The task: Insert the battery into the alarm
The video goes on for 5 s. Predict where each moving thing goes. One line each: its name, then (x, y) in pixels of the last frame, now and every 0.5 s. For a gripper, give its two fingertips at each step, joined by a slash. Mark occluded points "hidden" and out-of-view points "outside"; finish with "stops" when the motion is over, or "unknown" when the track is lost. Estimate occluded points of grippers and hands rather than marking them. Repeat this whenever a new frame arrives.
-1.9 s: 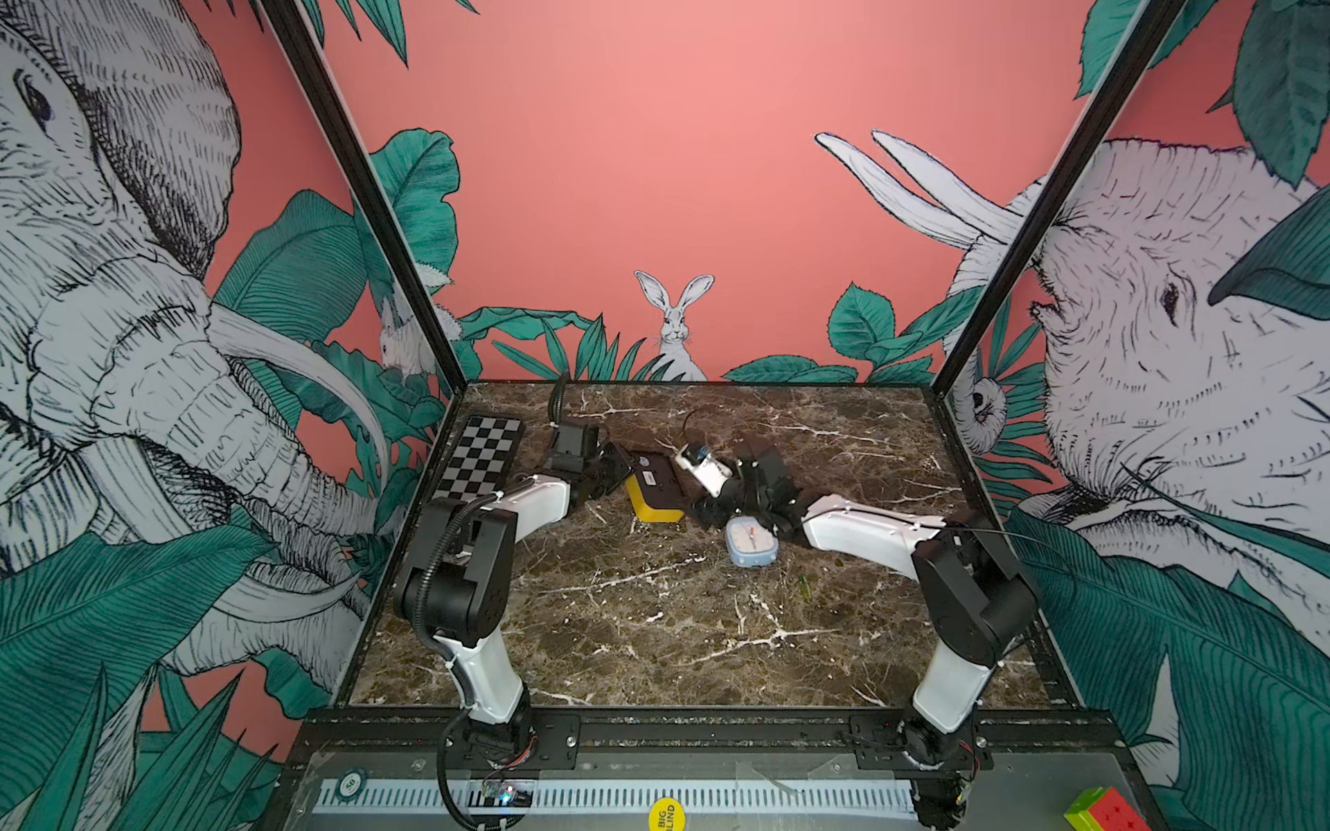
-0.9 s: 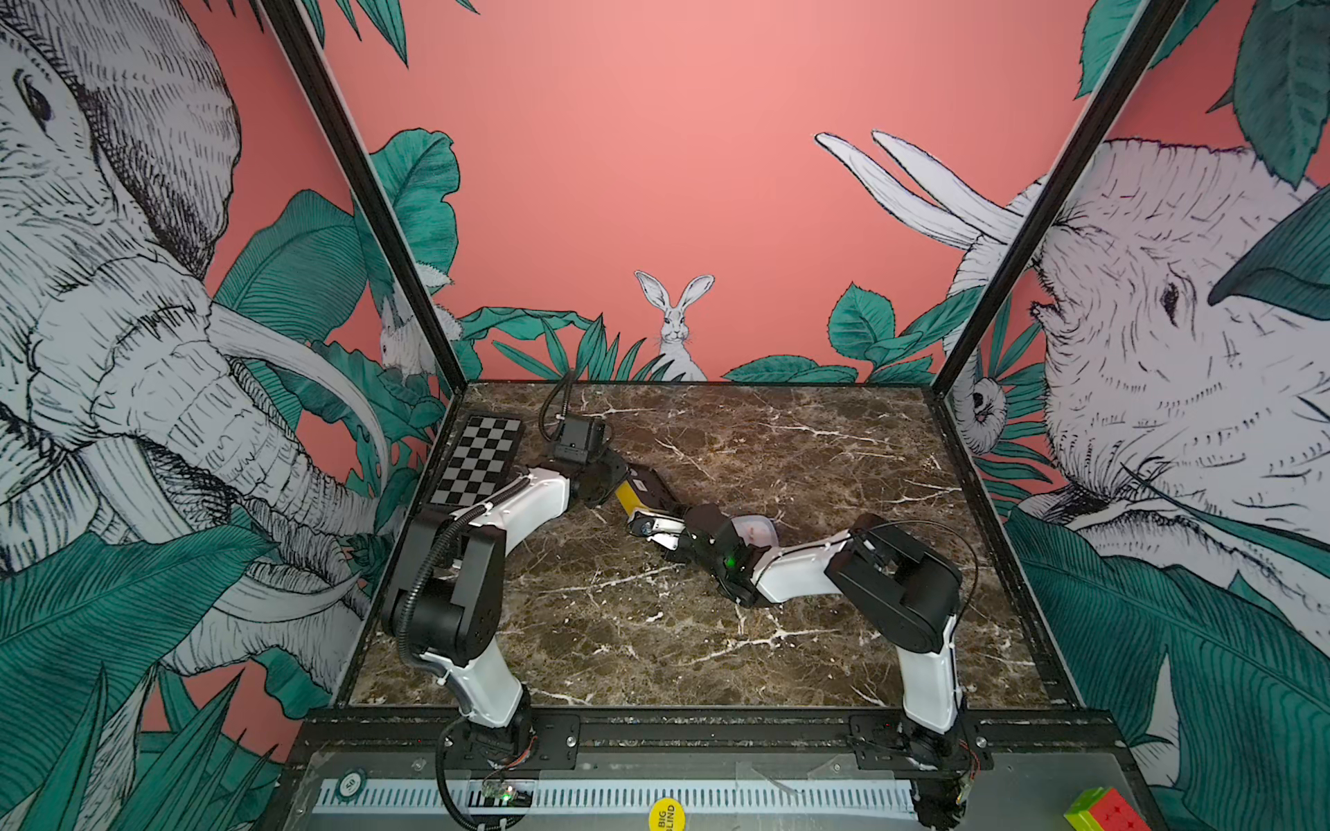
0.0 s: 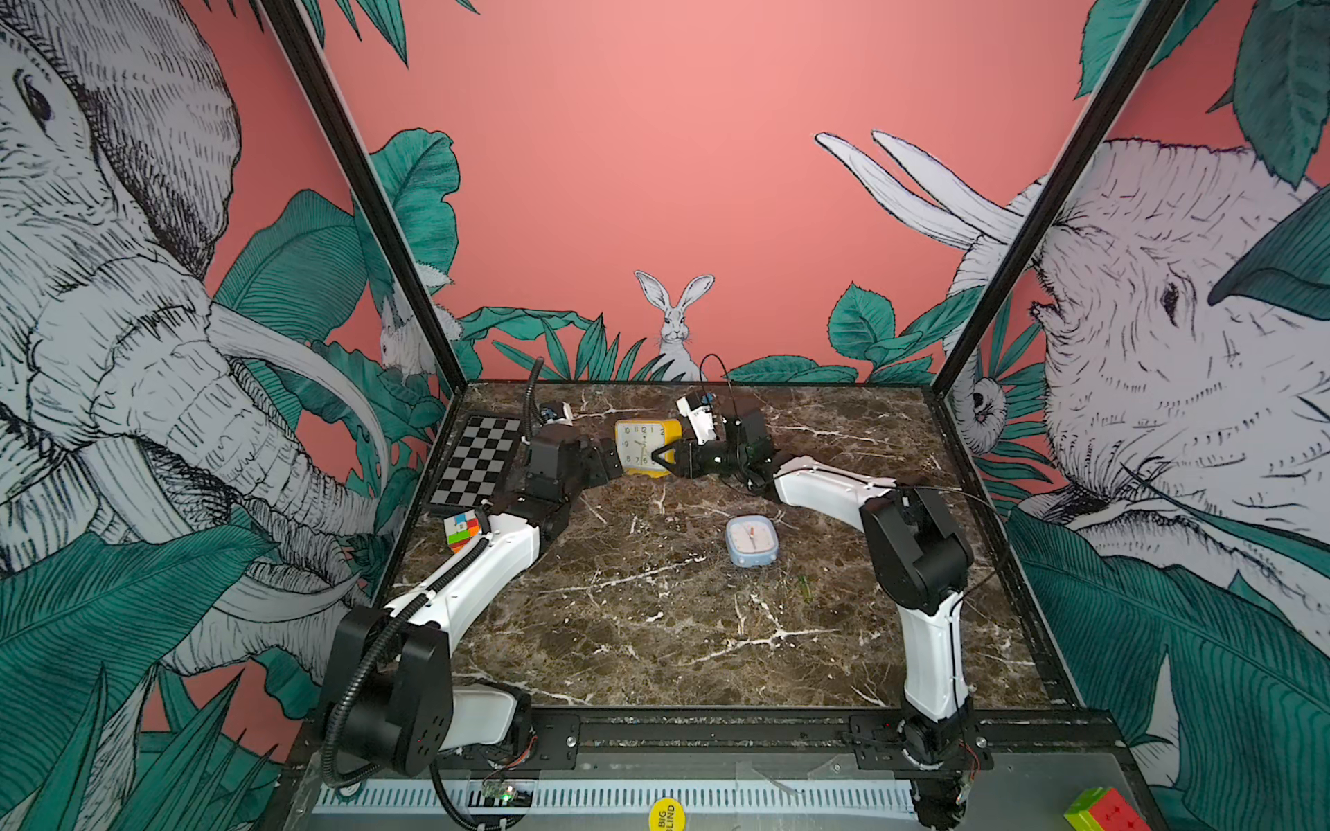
light blue alarm clock: (750, 540) (750, 540) (750, 540) (750, 540) (750, 540) (750, 540) (748, 538) (744, 534) (741, 525) (736, 521) (729, 517)
robot's left gripper: (565, 456)/(613, 444) (591, 468)/(634, 462) (604, 469)/(644, 462) (603, 472)/(643, 464) (609, 468)/(651, 464) (619, 471)/(662, 470) (627, 473)/(669, 472) (628, 474)/(670, 473) stops
robot's right gripper: (652, 456)/(663, 454) (655, 461)/(664, 468) (667, 463)/(679, 475) (681, 453)/(707, 476) (730, 467)/(771, 462) (761, 516)/(789, 479) (755, 592)/(755, 541) (740, 574)/(740, 525) (734, 551)/(736, 525) (723, 535)/(729, 516) (722, 508)/(734, 499)

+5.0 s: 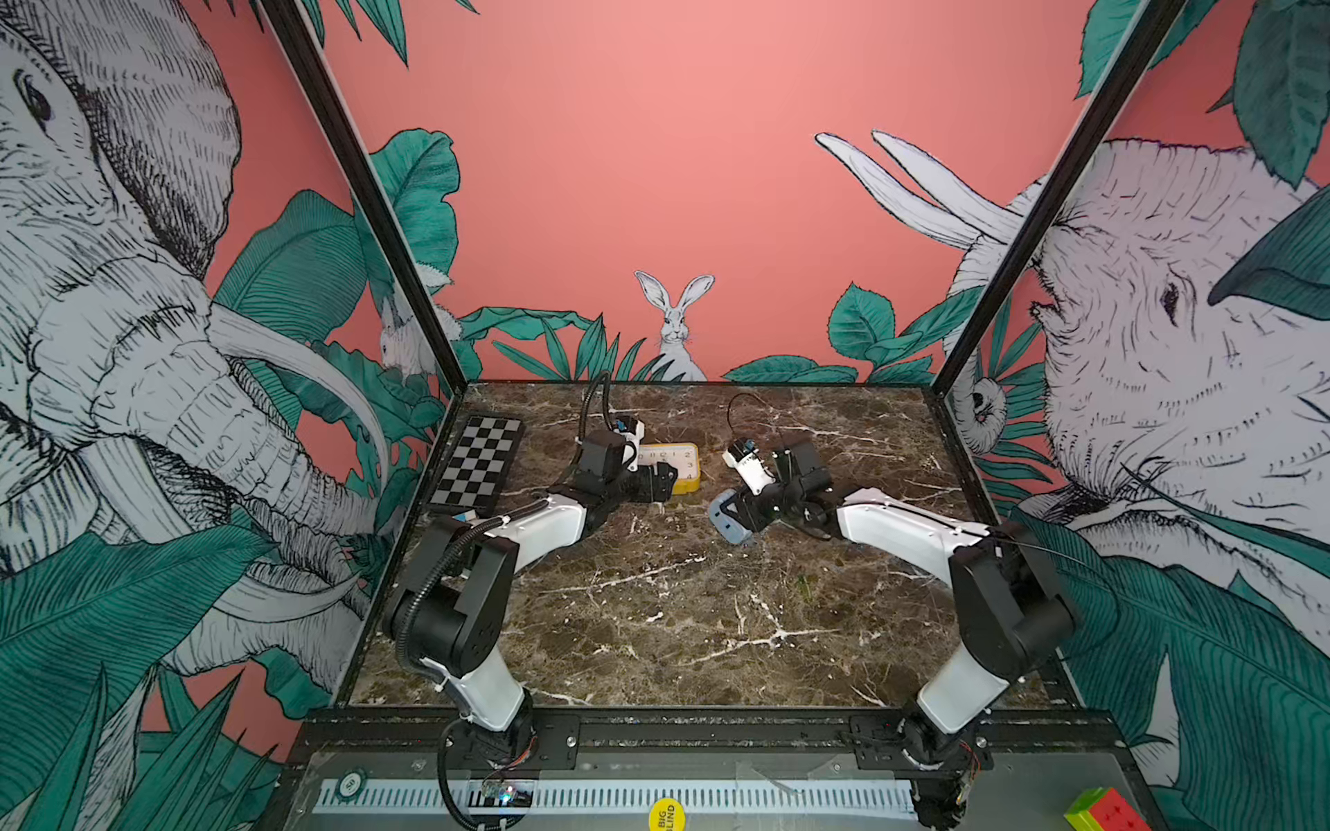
robot's left gripper: (638, 472)/(676, 474) (642, 484)/(679, 487) (651, 490)/(686, 491) (667, 487)/(701, 487) (688, 490)/(714, 485) (702, 497)/(728, 491) (708, 500)/(731, 494) stops
robot's right gripper: (722, 508)/(734, 499) (728, 488)/(739, 489) (739, 489)/(753, 498) (745, 483)/(768, 497) (764, 487)/(776, 490) (751, 498)/(761, 499) (746, 496)/(754, 497) stops

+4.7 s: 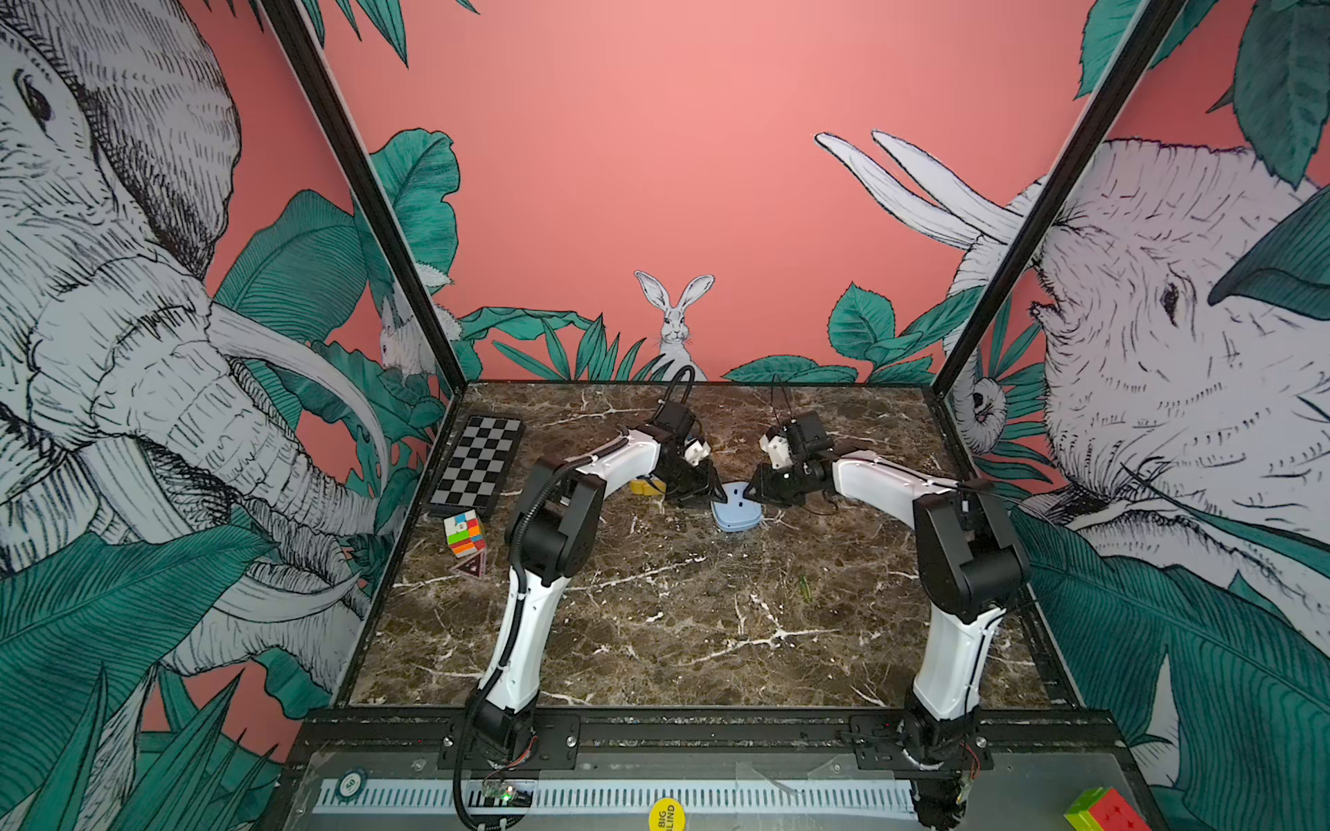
light blue battery cover: (750, 501) (749, 501) (749, 501) (748, 502) (749, 503) (750, 503) (750, 503) (752, 502) (754, 501) (769, 494) (781, 503)
robot's right gripper: (743, 496)/(753, 498) (745, 497)/(748, 498) (747, 498)/(748, 499) (746, 497)/(748, 497) (752, 498)/(755, 499) (753, 498)/(762, 499) (751, 501)/(759, 502) (747, 502)/(754, 503) (752, 502)/(754, 502) (766, 487)/(767, 487) (794, 506)/(795, 507)

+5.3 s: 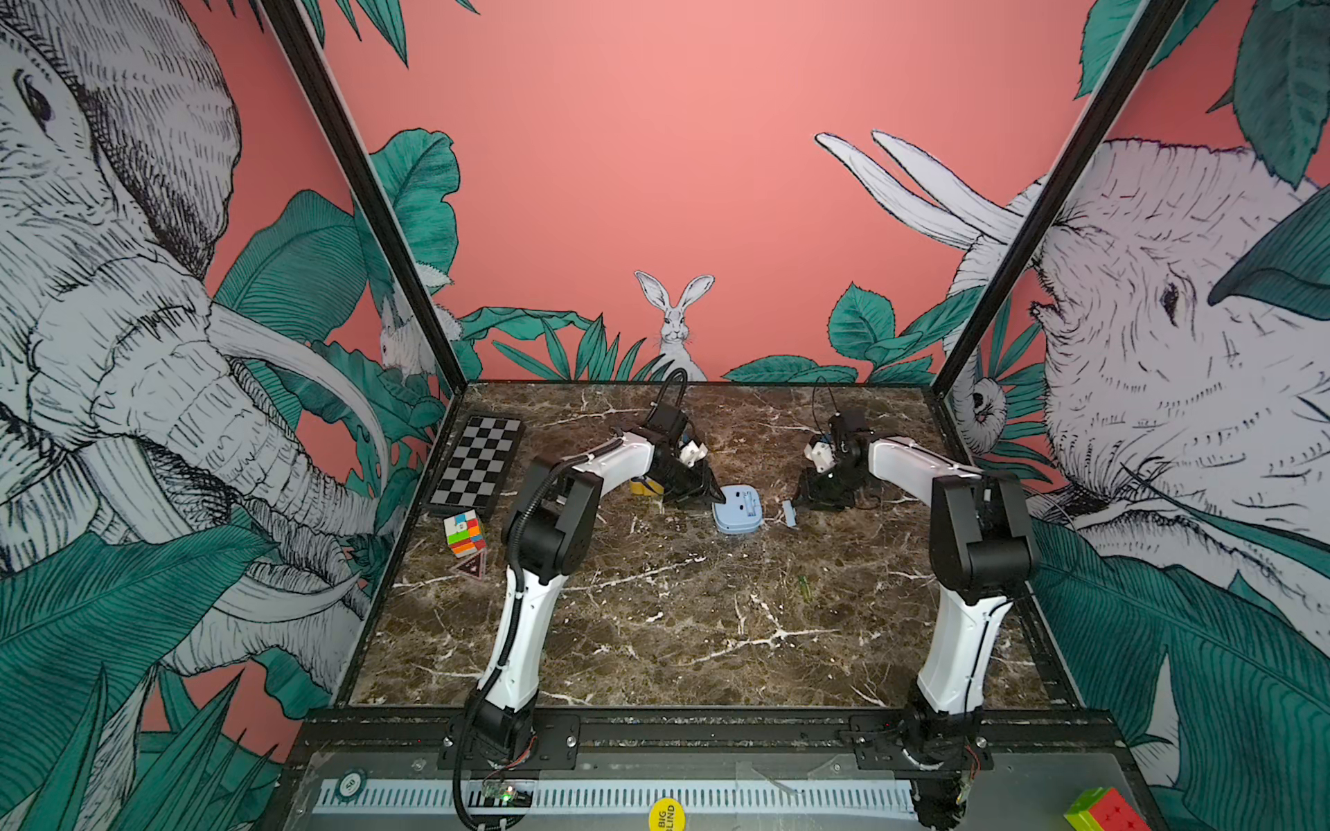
robot's left gripper: (712, 508)/(725, 502) (711, 504)/(725, 500) (714, 481)/(729, 481) (719, 480)/(735, 484) (717, 481)/(733, 488) (716, 486)/(732, 496) (737, 490)/(749, 531) (781, 520)/(767, 575) (786, 533)/(770, 565) (791, 539)/(777, 561) (799, 555)/(782, 575)
robot's right gripper: (794, 504)/(809, 507) (800, 537)/(819, 539) (798, 586)/(818, 588) (797, 578)/(809, 579) (798, 581)/(813, 582) (797, 585)/(805, 585) (783, 551)/(787, 551) (774, 534)/(778, 535) (775, 542)/(779, 544) stops

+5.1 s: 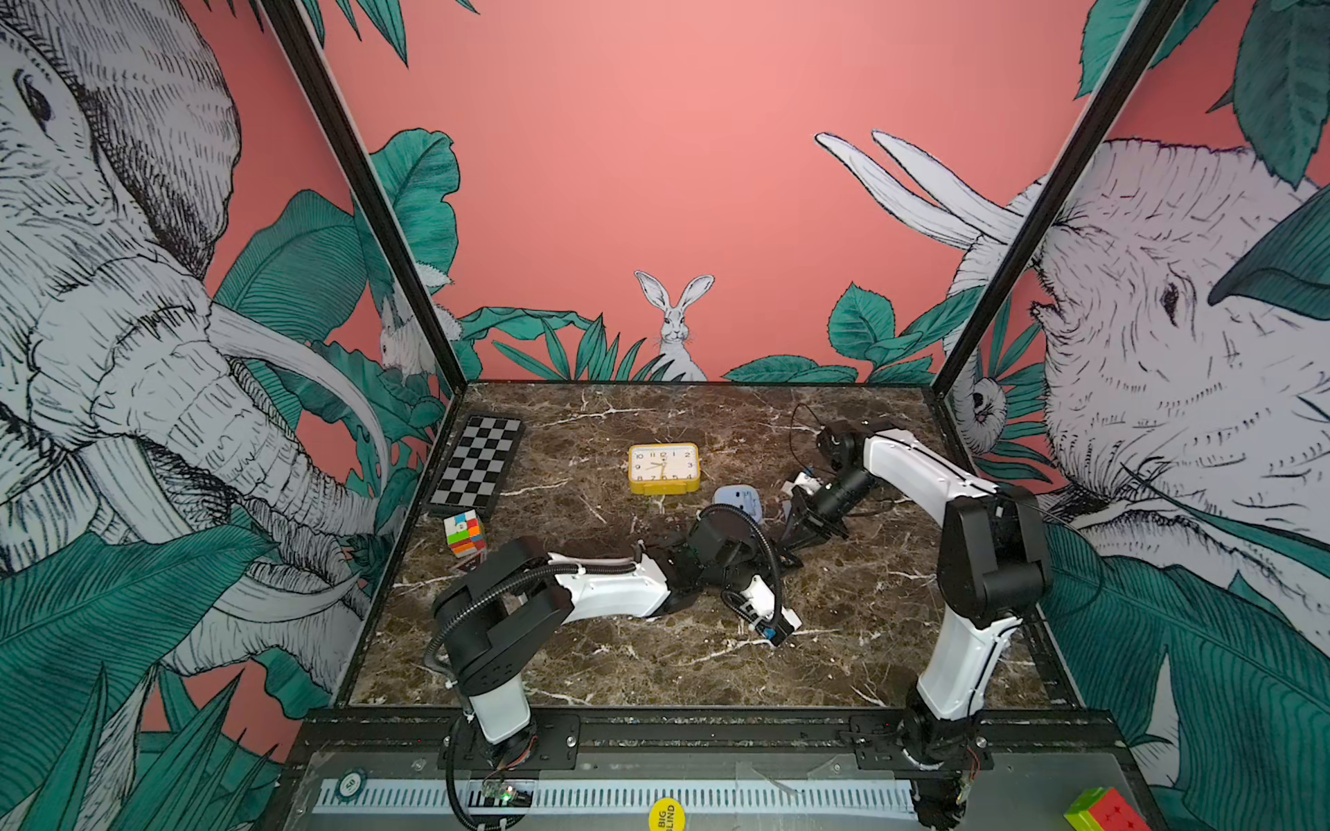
robot's left gripper: (800, 563)/(783, 582) (798, 557)/(786, 569) (794, 558)/(791, 562) (791, 530)/(789, 536) (740, 451)/(744, 455) (732, 469)/(738, 469) (734, 477)/(739, 476) (742, 481)/(748, 481) (747, 488)/(753, 487) stops
robot's right gripper: (781, 549)/(784, 551) (780, 550)/(784, 553) (779, 548)/(783, 551) (772, 507)/(790, 524) (812, 465)/(829, 480) (817, 492)/(839, 500) (822, 508)/(846, 515) (825, 509)/(850, 516) (827, 513)/(851, 519) (829, 516)/(853, 520) (818, 514)/(841, 518)

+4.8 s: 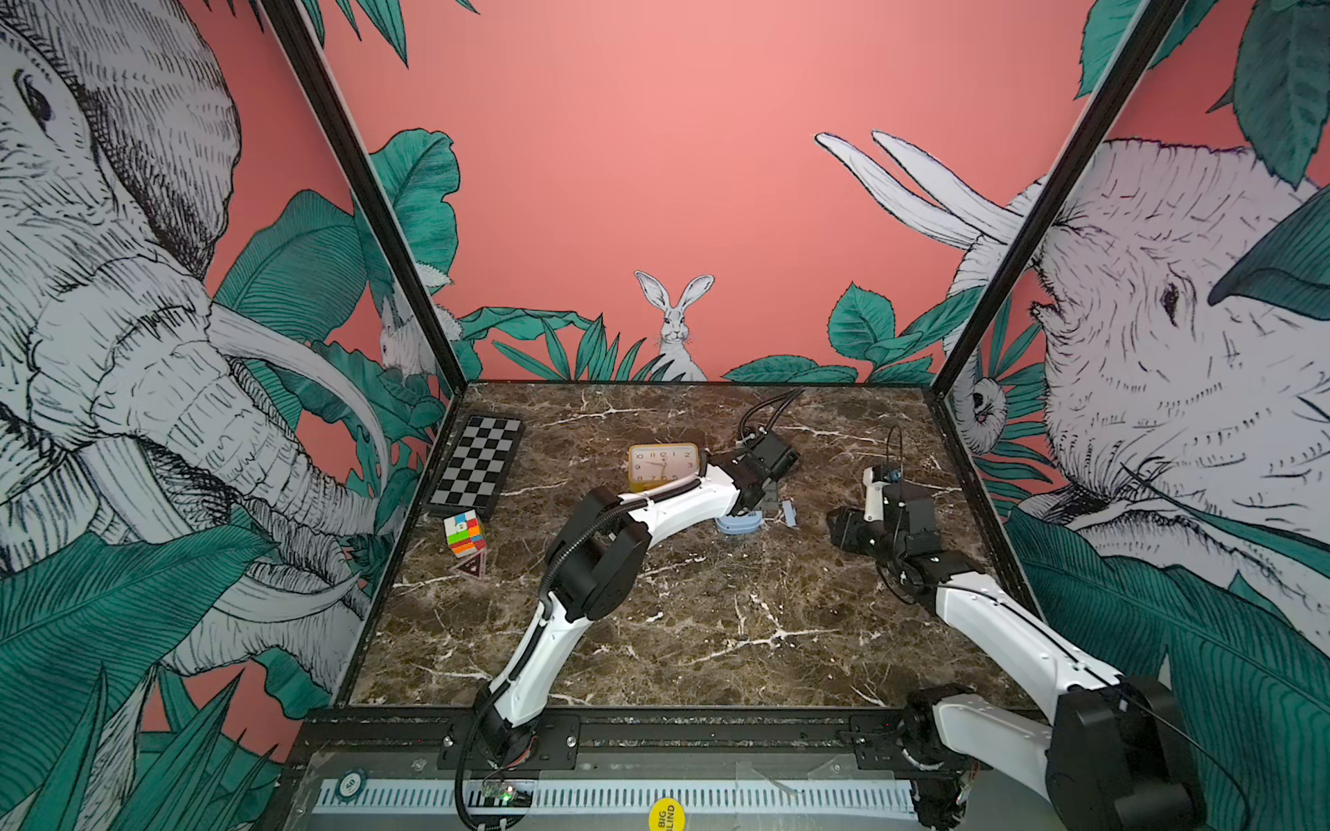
small black and green battery: hidden (750, 505) (748, 503) (737, 506) (734, 507) (734, 507) (734, 509) (722, 511) stops
robot's left gripper: (747, 491)/(753, 491) (738, 470)/(752, 470) (683, 469)/(694, 470) (675, 484)/(684, 485) (667, 522)/(675, 523) (685, 532)/(693, 534) (694, 532)/(702, 535) (680, 520)/(690, 523) (680, 498)/(695, 501) stops
robot's right gripper: (828, 516)/(853, 521) (780, 491)/(799, 493) (764, 496)/(775, 497) (749, 518)/(756, 518) (741, 529)/(751, 528) (748, 482)/(757, 480) (738, 494)/(746, 493) (747, 518)/(756, 518) (735, 500)/(745, 501) (725, 498)/(732, 498) (726, 508)/(732, 508)

